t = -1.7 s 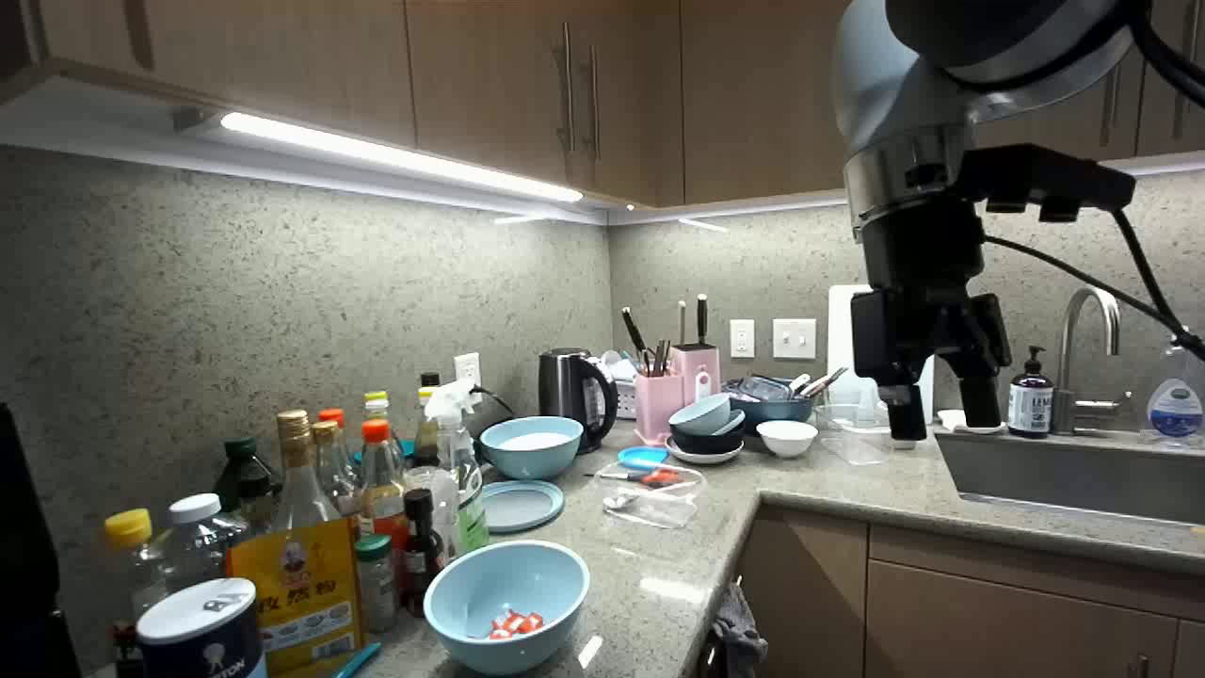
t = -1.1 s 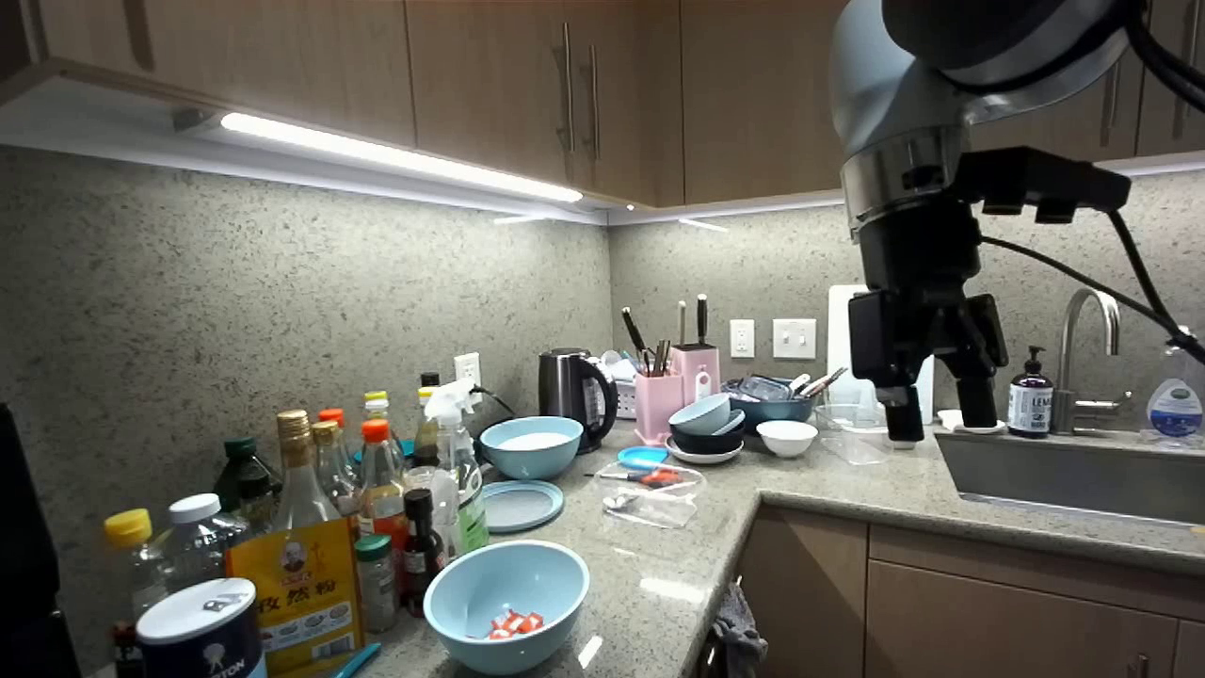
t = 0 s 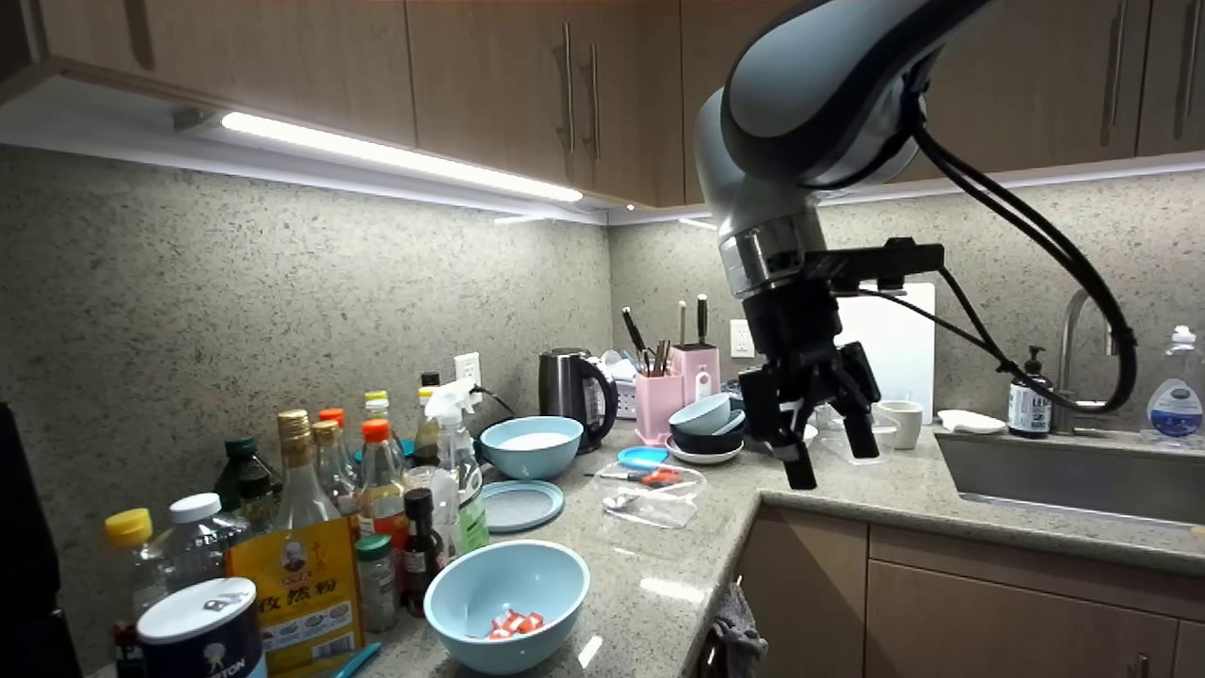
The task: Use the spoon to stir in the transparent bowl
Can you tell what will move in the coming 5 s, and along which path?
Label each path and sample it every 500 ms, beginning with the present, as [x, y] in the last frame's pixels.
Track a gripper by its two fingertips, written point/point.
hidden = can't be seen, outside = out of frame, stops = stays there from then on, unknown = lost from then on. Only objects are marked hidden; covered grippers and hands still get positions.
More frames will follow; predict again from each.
gripper: [866, 458]/[807, 487] [806, 464]/[750, 489] [775, 470]/[724, 495] [773, 469]/[722, 494] [744, 438]/[703, 469] [747, 416]/[711, 449] [731, 420]/[701, 451] [724, 435]/[704, 464] [708, 440]/[690, 471] [693, 452]/[683, 486] [694, 452]/[688, 488]

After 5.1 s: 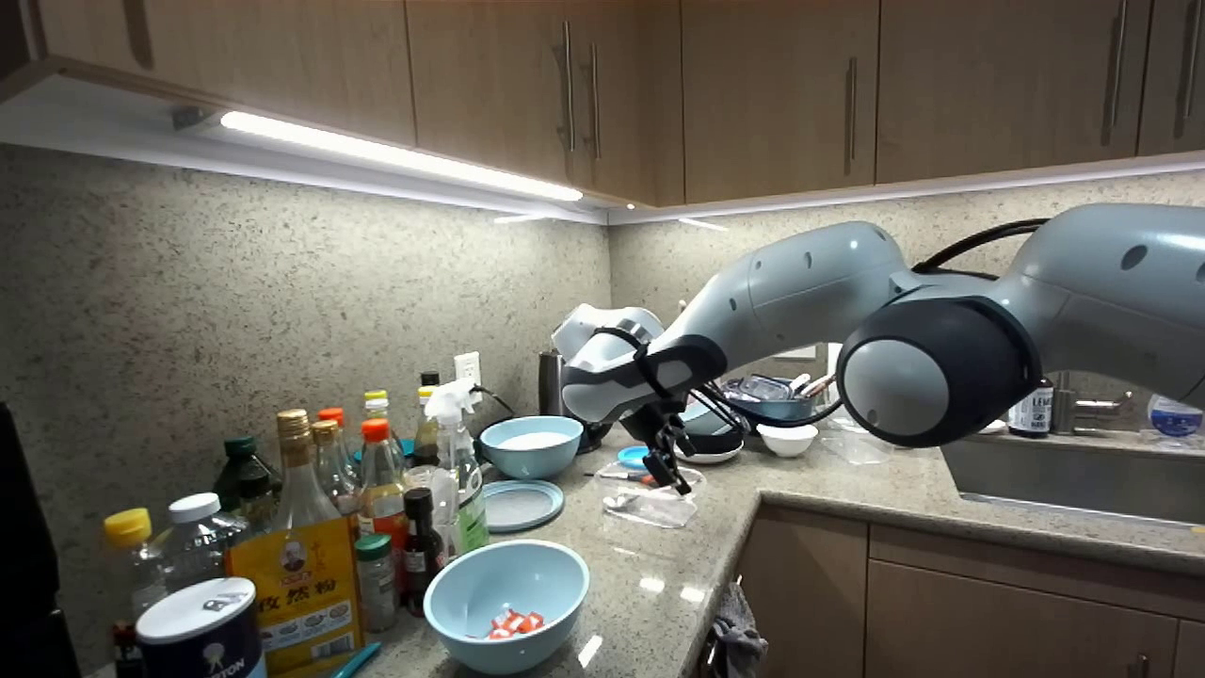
metal spoon: [638, 495] [642, 494] [642, 493] [643, 493] [646, 493] [673, 498] [678, 499] [685, 499] [694, 496] [699, 495] [683, 487]
transparent plastic bowl: [653, 495] [657, 497] [657, 497] [658, 497] [661, 499] [678, 502] [682, 504] [686, 506] [692, 508] [693, 515] [680, 512]
gripper: [693, 454]/[687, 490] [682, 457]/[683, 492] [680, 455]/[682, 490] [685, 450]/[686, 481] [692, 464]/[693, 489] [685, 464]/[688, 499] [688, 469]/[691, 504] [711, 474]/[712, 503] [725, 483]/[724, 495] stops

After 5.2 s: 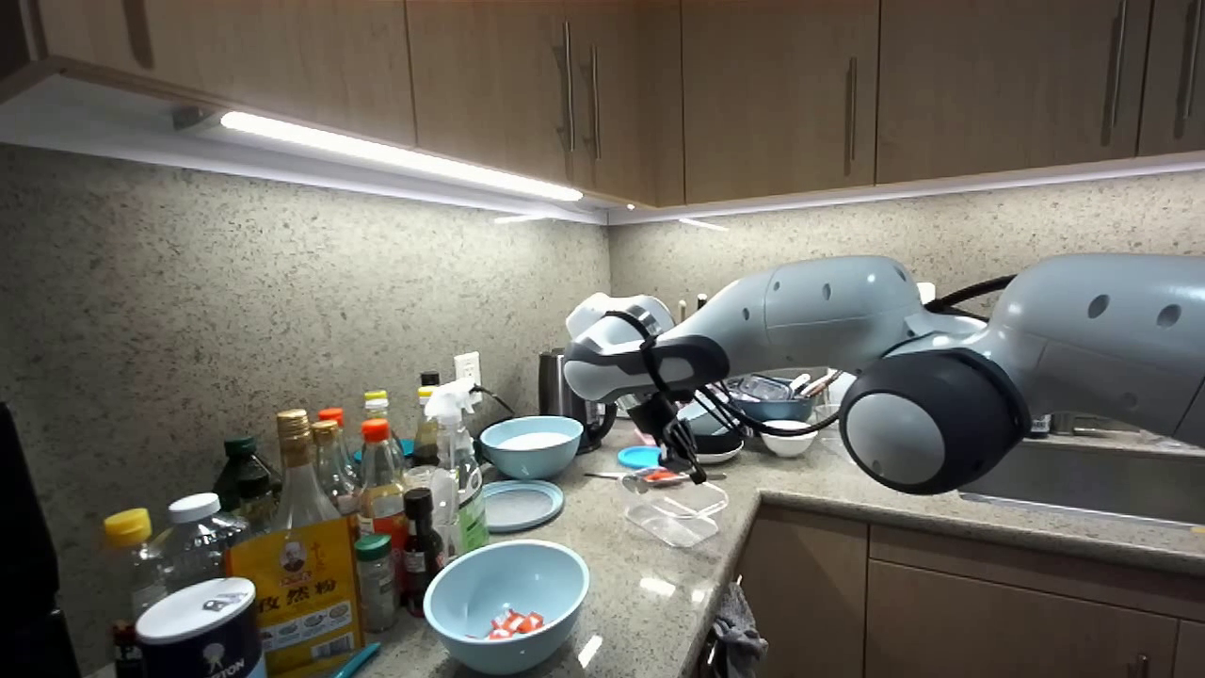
metal spoon: [674, 482] [660, 468] [674, 469] [694, 474] [691, 482] [682, 491] [676, 499] [693, 494] [710, 490] [713, 493] [690, 510]
gripper: [703, 479]/[703, 480] [685, 463]/[685, 464] [744, 450]/[744, 451] [745, 454]/[745, 455] [731, 484]/[731, 485] [716, 491]/[715, 492] [702, 497]/[701, 498] [699, 474]/[698, 475] [734, 474]/[733, 475] [743, 486]/[742, 487] [716, 504]/[715, 505]

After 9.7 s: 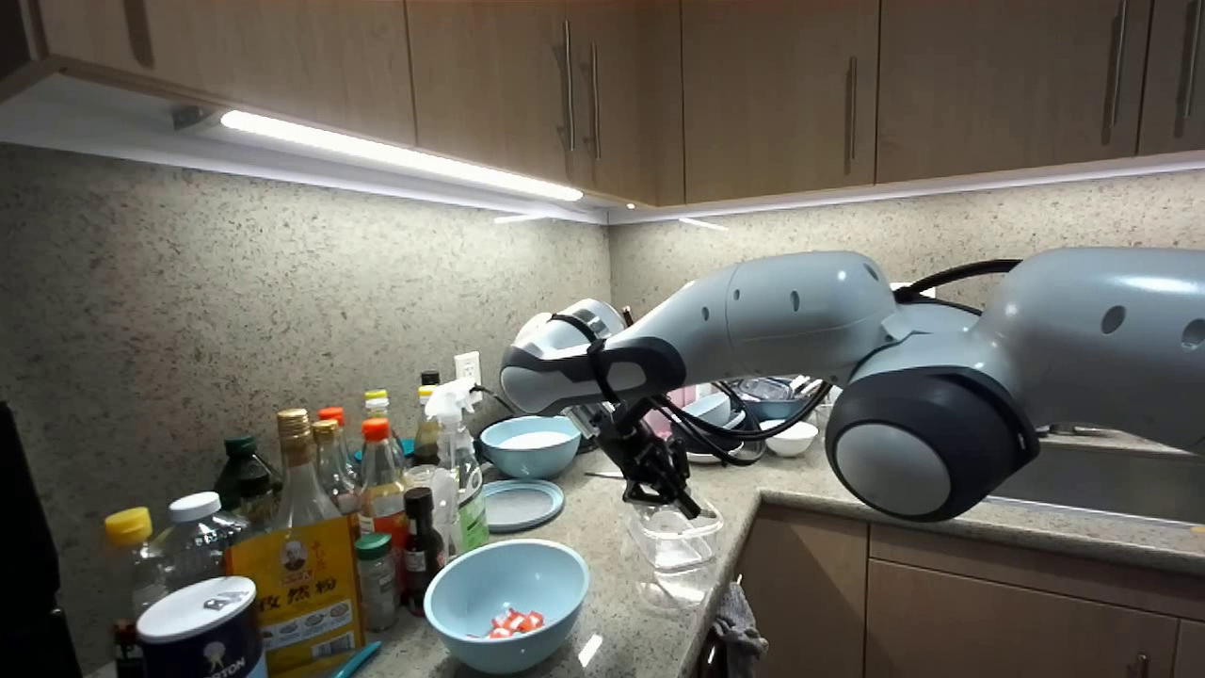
metal spoon: [674, 514] [699, 516] [707, 517] [715, 524] [697, 530] [675, 521] [665, 504] [675, 490] [692, 494] [709, 497] [712, 497]
transparent plastic bowl: [674, 533] [674, 535] [677, 536] [681, 540] [682, 540] [667, 528] [647, 514] [638, 507] stops
gripper: [697, 514]/[696, 515] [729, 516]/[729, 517] [739, 517]/[738, 518] [746, 526]/[745, 527] [728, 533]/[727, 534] [694, 524]/[694, 525] [686, 503]/[686, 504] [701, 493]/[701, 494] [697, 483]/[696, 484] [725, 495]/[725, 496] [733, 498]/[732, 499]

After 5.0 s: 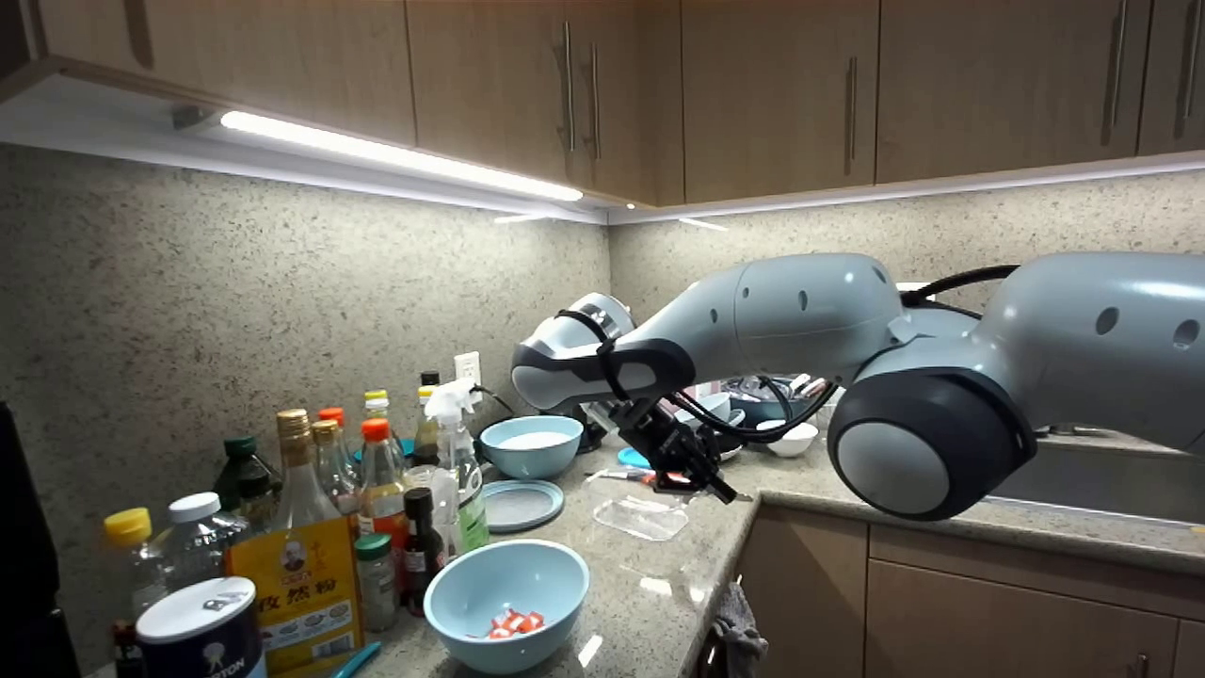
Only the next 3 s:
metal spoon: [712, 497] [710, 503] [692, 495] [672, 486] [675, 482] [683, 487] [662, 493]
gripper: [733, 498]/[732, 499] [735, 504]/[735, 505] [726, 505]/[726, 506] [679, 483]/[678, 484] [695, 480]/[695, 481] [702, 486]/[702, 488] [709, 473]/[700, 492]

